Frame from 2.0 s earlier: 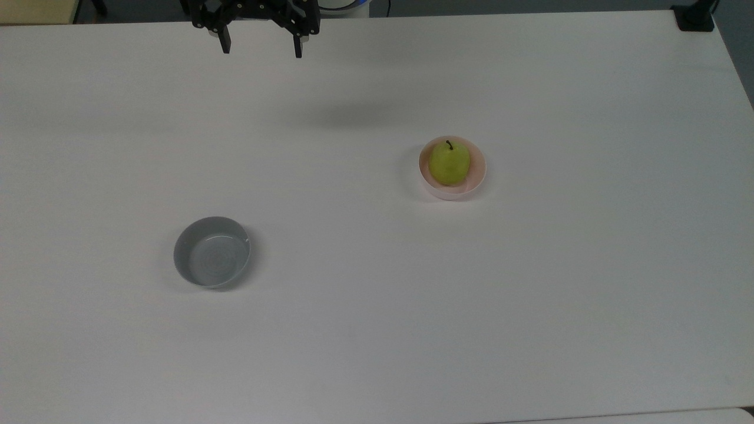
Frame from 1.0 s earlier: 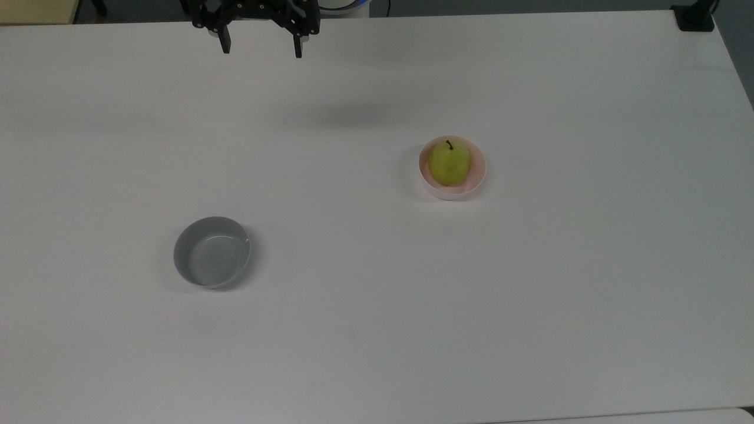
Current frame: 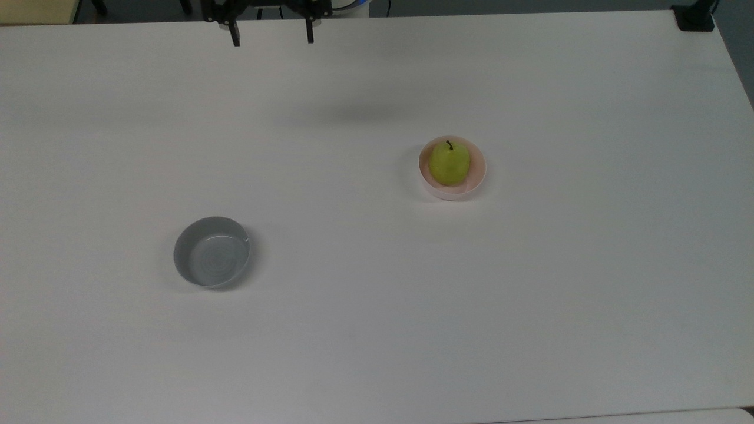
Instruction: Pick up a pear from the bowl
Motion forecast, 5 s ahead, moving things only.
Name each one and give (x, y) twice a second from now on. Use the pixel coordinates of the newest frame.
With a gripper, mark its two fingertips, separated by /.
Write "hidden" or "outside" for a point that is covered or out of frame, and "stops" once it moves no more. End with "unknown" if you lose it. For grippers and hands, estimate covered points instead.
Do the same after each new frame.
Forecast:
green pear: (450, 163) (450, 163) (450, 163) (450, 163) (450, 163) (450, 163) (450, 163) (448, 163) (447, 163) (449, 157) (442, 138)
black robot gripper: (237, 45)/(311, 42) (293, 30)/(366, 14) (382, 46)/(450, 26) (422, 100)/(486, 90) (429, 132)/(487, 124) (427, 149)/(480, 141) (426, 163)/(475, 157) (432, 166)/(467, 161) (434, 166)/(465, 161) (435, 160)/(468, 155) (427, 140)/(462, 135)

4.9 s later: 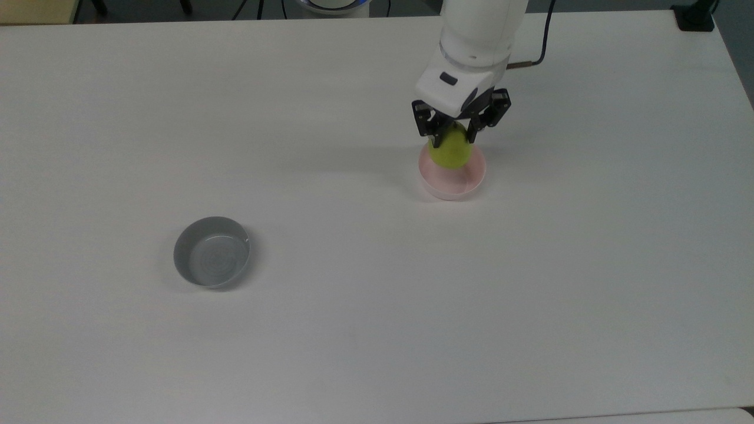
green pear: (450, 145) (418, 115) (334, 83) (254, 69) (220, 101) (209, 136) (206, 161) stops
black robot gripper: (436, 147)/(470, 143) (400, 116)/(439, 112) (313, 84)/(354, 80) (230, 71)/(271, 64) (195, 102)/(236, 96) (185, 139)/(223, 135) (182, 163)/(217, 160) (179, 165)/(220, 162) (161, 157)/(219, 156) (160, 98)/(227, 96) (210, 29)/(282, 29)

